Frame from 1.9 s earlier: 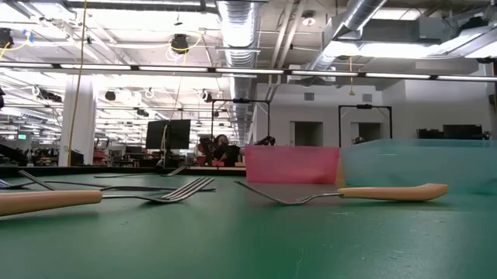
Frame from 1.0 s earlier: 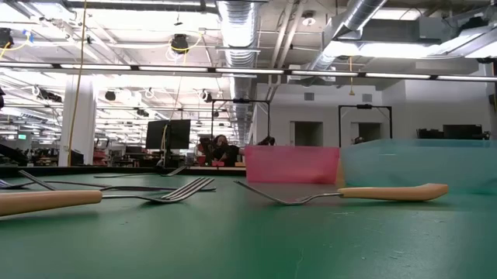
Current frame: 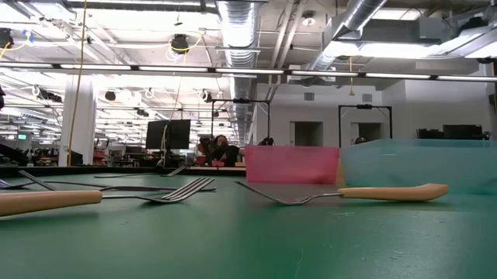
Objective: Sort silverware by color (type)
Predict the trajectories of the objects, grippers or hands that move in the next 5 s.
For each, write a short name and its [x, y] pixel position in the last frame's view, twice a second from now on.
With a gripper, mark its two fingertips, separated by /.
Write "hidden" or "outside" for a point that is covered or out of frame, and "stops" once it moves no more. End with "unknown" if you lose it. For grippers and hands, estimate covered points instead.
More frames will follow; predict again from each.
silver metal fork: hidden hidden hidden hidden hidden hidden [303, 19] [340, 49] [386, 90] [404, 125] [405, 145]
robot's right gripper: outside outside outside outside outside outside outside [347, 51]/[347, 52] [389, 93]/[390, 94] [425, 129]/[426, 129] [442, 147]/[442, 147]

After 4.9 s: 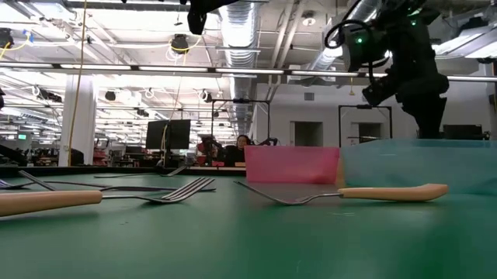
robot's left gripper: outside outside [239, 0]/outside [238, 2]/outside [238, 2]/outside [238, 2]/outside [203, 3]/outside outside [136, 34]/[130, 15] [140, 39]/[136, 21] [146, 42]/[142, 26]
robot's right gripper: [436, 144]/[436, 144] [462, 164]/[462, 164] [462, 174]/[461, 174] [469, 186]/[468, 185] [461, 184]/[459, 181] [448, 170]/[446, 168] [407, 116]/[409, 121] [377, 67]/[381, 78] [362, 64]/[360, 76] [366, 103]/[352, 112] [336, 152]/[322, 155]

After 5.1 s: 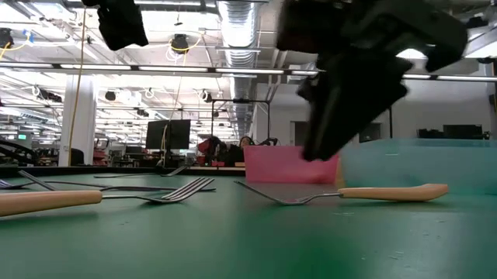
fork with wooden handle: [353, 193] [353, 193] [353, 193] [353, 193] [356, 193] [369, 183] [372, 144] [344, 141] [315, 128] [293, 111] [289, 116]
robot's left gripper: [145, 42]/[141, 27] [138, 35]/[130, 19] [136, 32]/[128, 16] [138, 33]/[131, 18] [142, 35]/[136, 21] [143, 36]/[138, 22] [147, 38]/[143, 25] [153, 40]/[153, 29] [159, 42]/[162, 33] [160, 42]/[163, 33] [163, 42]/[169, 34]
robot's right gripper: [322, 158]/[309, 159] [347, 189]/[332, 185] [353, 191]/[338, 186] [357, 213]/[339, 206] [360, 225]/[353, 222] [361, 207]/[357, 207] [353, 142]/[351, 143] [319, 147]/[320, 148] [290, 130]/[291, 131] [269, 107]/[270, 109] [268, 115]/[269, 116]

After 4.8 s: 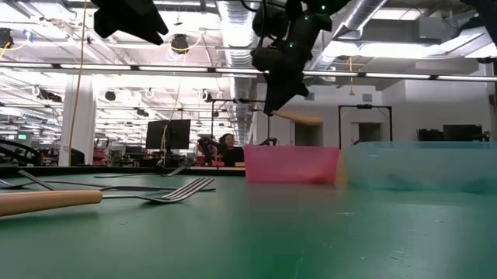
robot's left gripper: [162, 42]/[167, 34] [161, 49]/[168, 42] [164, 55]/[171, 49] [165, 57]/[171, 51] [165, 56]/[170, 51] [165, 56]/[170, 51] [165, 56]/[170, 51] [163, 58]/[167, 52] [144, 79]/[150, 74] [143, 96]/[150, 93] [126, 81]/[123, 72]
robot's right gripper: [266, 113]/[267, 114] [271, 125]/[272, 126] [269, 151]/[272, 151] [272, 166]/[275, 166] [277, 167]/[279, 167] [280, 172]/[283, 172] [279, 172]/[284, 172] [274, 162]/[280, 163] [260, 118]/[264, 119] [261, 67]/[265, 71] [276, 27]/[277, 33]

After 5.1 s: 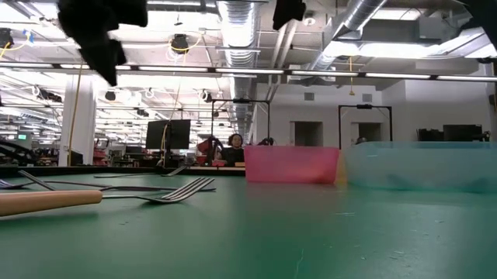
iridescent metal fork: [45, 184] [45, 184] [45, 184] [45, 184] [46, 184] [46, 183] [44, 182] [42, 181] [62, 179] [93, 169] [92, 183]
robot's left gripper: [115, 84]/[111, 75] [56, 139]/[49, 133] [45, 158]/[35, 155] outside outside outside outside outside outside outside [16, 175]/[16, 175]

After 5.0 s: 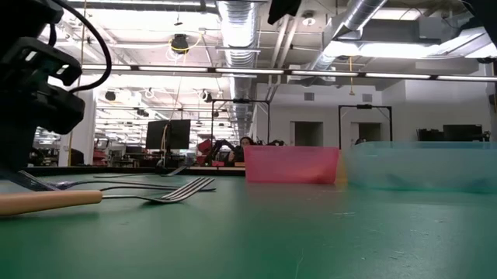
iridescent metal fork: [92, 183] [148, 173] [185, 169] [190, 169] [192, 169] [191, 170] [188, 171] [187, 172] [187, 173] [185, 180] [185, 181]
robot's left gripper: [16, 175]/[16, 175] [83, 158]/[83, 158] [128, 149]/[128, 149] [142, 150]/[142, 150] [144, 151]/[144, 151] [144, 152]/[144, 152] [141, 155]/[141, 155] [141, 155]/[141, 155] [141, 158]/[146, 152] [137, 162]/[151, 147] [96, 154]/[113, 133]
robot's right gripper: [273, 15]/[272, 23] [248, 17]/[245, 24] [207, 54]/[206, 60] [196, 66]/[196, 72] [188, 109]/[192, 112] [181, 155]/[191, 155] [172, 150]/[180, 149] [174, 150]/[179, 150] [181, 152]/[186, 152] [180, 152]/[185, 152] [173, 149]/[179, 150]

